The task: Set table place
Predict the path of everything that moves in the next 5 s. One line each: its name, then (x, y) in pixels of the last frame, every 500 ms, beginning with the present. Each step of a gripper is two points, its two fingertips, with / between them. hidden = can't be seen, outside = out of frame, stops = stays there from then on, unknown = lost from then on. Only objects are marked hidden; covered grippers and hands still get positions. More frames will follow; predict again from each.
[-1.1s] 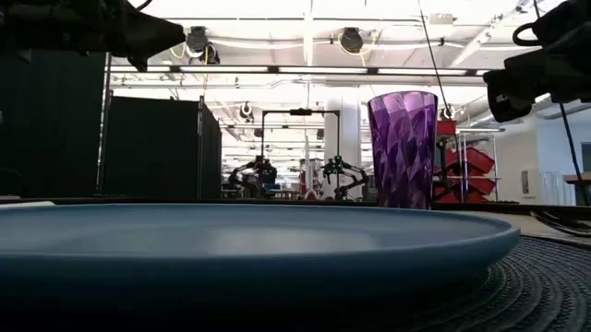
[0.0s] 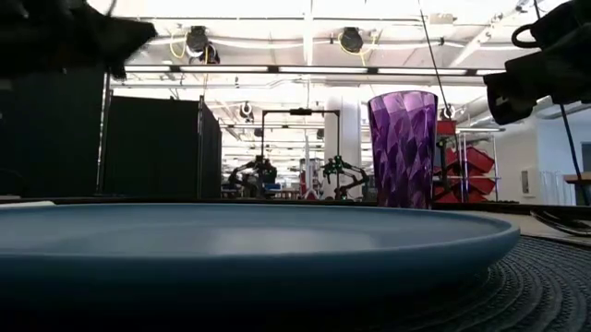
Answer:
left gripper: (155, 32)/(121, 77) (162, 93)/(161, 100) stops
right gripper: (484, 78)/(503, 100) (483, 79)/(495, 94) (482, 82)/(489, 91) (472, 87)/(475, 93) (464, 93)/(466, 98) (461, 98)/(463, 102) (456, 99)/(458, 103) stops

